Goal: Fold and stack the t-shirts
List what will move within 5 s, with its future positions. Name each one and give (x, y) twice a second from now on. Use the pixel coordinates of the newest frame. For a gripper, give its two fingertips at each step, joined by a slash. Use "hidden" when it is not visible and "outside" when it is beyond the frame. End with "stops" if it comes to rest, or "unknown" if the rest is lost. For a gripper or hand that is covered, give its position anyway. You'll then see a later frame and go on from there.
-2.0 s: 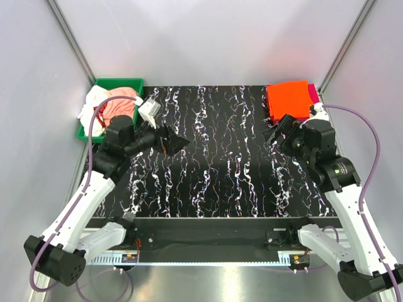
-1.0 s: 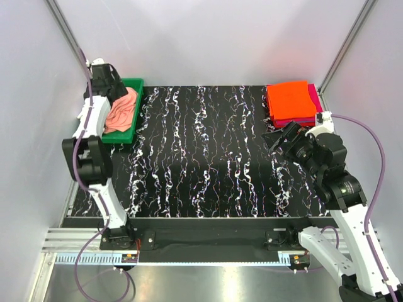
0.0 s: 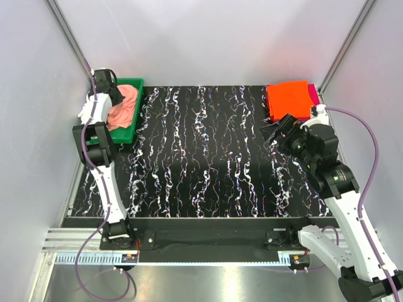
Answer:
salmon pink t-shirt: (122, 108) (119, 93) (149, 59) (201, 166) (204, 169) (204, 169) (206, 168) (218, 166) (224, 171) (225, 164) (229, 128)
robot's left gripper: (120, 101)/(120, 101) (114, 52)/(114, 52) outside (174, 135)/(177, 134) (156, 152)/(168, 150) (161, 186)/(174, 182) (175, 179)/(175, 179) (169, 118)/(173, 118) (167, 192)/(179, 190) (178, 155)/(178, 155) (154, 100)/(154, 100)
robot's right gripper: (261, 129)/(278, 137) (264, 130)/(280, 138) (264, 131)/(280, 139) (258, 143)/(273, 152) (240, 160)/(251, 168) (236, 164)/(246, 173) (242, 159)/(242, 159) (270, 127)/(270, 127) (268, 144)/(268, 144) (275, 134)/(275, 134) (304, 112)/(304, 112)

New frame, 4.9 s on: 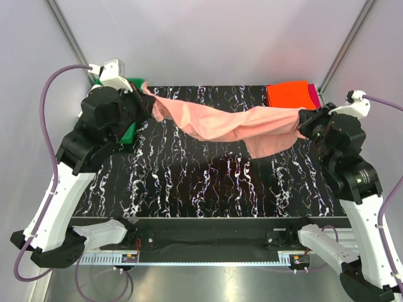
salmon pink t-shirt: (230, 125) (227, 156) (225, 160) (217, 147) (207, 162) (213, 151) (213, 150) (213, 150) (213, 150) (213, 147) (205, 132)
robot's left gripper: (155, 97)/(155, 97) (157, 107)/(157, 107) (176, 112)/(176, 112) (152, 104)/(152, 104) (133, 107)/(133, 107) (176, 95)/(183, 94) (168, 148)/(176, 147) (172, 182)/(179, 180) (177, 183)/(181, 182) (158, 141)/(158, 141) (131, 90)/(131, 90)
robot's right gripper: (302, 111)/(302, 111) (305, 119)/(305, 119) (275, 153)/(275, 153) (285, 143)/(285, 143) (296, 139)/(296, 139) (269, 142)/(269, 142) (267, 145)/(267, 145) (265, 147)/(265, 147) (266, 147)/(266, 147) (255, 153)/(255, 153) (261, 106)/(261, 106)

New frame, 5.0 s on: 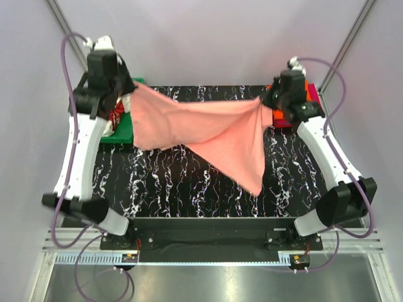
salmon pink t-shirt: (205, 131) (201, 119) (203, 146) (202, 152) (202, 152) (199, 150) (194, 144) (194, 143) (194, 143) (200, 144) (205, 145)
robot's left gripper: (130, 82)/(130, 82) (121, 124)/(121, 124) (142, 167)/(142, 167) (137, 157)/(137, 157) (140, 161)/(140, 161) stops
robot's right gripper: (262, 98)/(262, 98) (262, 116)/(262, 116) (258, 164)/(268, 170) (254, 154)/(262, 159) (245, 141)/(253, 144) (233, 136)/(233, 136) (222, 115)/(226, 116) (245, 143)/(249, 145) (242, 147)/(242, 147) (262, 152)/(262, 152) (264, 164)/(269, 168)

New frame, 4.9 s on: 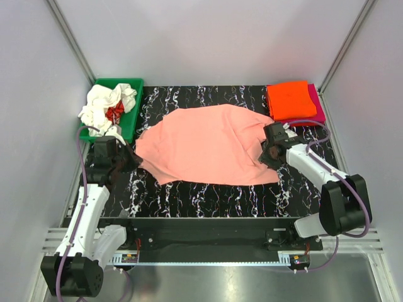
salmon pink t-shirt: (205, 145) (205, 145) (208, 143) (214, 138) (216, 125) (212, 99) (207, 72) (203, 68) (205, 131) (206, 150) (207, 149)
robot's left gripper: (142, 159)/(142, 159) (143, 159)/(143, 159) (143, 159)/(143, 159) (143, 159)/(143, 159) (114, 123)/(114, 123) (95, 127)/(95, 127) (128, 54)/(128, 54) (111, 68)/(111, 68) (143, 160)/(143, 160) (145, 175)/(145, 175) (140, 175)/(140, 175)
robot's right gripper: (262, 163)/(268, 167) (277, 177)/(281, 183) (276, 180)/(280, 185) (280, 176)/(280, 176) (332, 138)/(332, 138) (339, 137)/(339, 137) (287, 51)/(287, 51) (311, 55)/(311, 55) (284, 157)/(284, 157) (283, 181)/(283, 181) (286, 186)/(286, 186)

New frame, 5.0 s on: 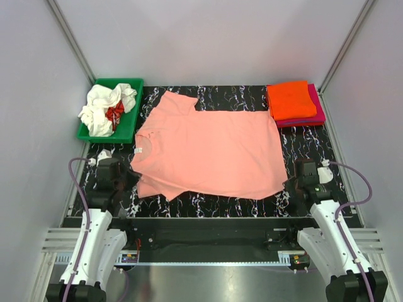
salmon pink t-shirt: (207, 149) (207, 147) (205, 143) (205, 141) (205, 139) stops
robot's left gripper: (139, 174)/(139, 174) (134, 173)/(134, 173) (139, 146)/(139, 146) (146, 141)/(146, 141) (149, 135)/(149, 135) (147, 131)/(147, 131) (149, 131)/(149, 131) (148, 130)/(148, 130) (150, 129)/(150, 129) (157, 123)/(157, 123) (159, 123)/(159, 123)
robot's right gripper: (286, 186)/(286, 186) (285, 187)/(285, 187) (284, 174)/(284, 174) (283, 155)/(283, 155) (284, 153)/(284, 153) (282, 145)/(282, 145) (283, 147)/(283, 147) (283, 146)/(283, 146) (279, 144)/(282, 145) (275, 147)/(276, 148) (273, 156)/(276, 158)

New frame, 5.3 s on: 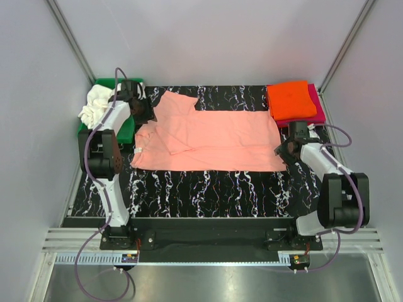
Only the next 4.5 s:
salmon pink t-shirt: (205, 138) (205, 138) (213, 142) (223, 148) (234, 154) stops
robot's left gripper: (148, 122)/(156, 120) (160, 124)/(169, 123) (148, 144)/(160, 142) (142, 155)/(151, 150) (145, 173)/(153, 167) (157, 174)/(163, 169) (156, 174)/(161, 171) (149, 171)/(154, 168) (157, 171)/(160, 169) (160, 176)/(163, 175)
robot's right gripper: (278, 155)/(284, 162) (279, 166)/(285, 172) (293, 175)/(293, 175) (313, 191)/(313, 191) (310, 170)/(313, 175) (274, 154)/(276, 156) (265, 167)/(265, 167) (268, 167)/(269, 168) stops

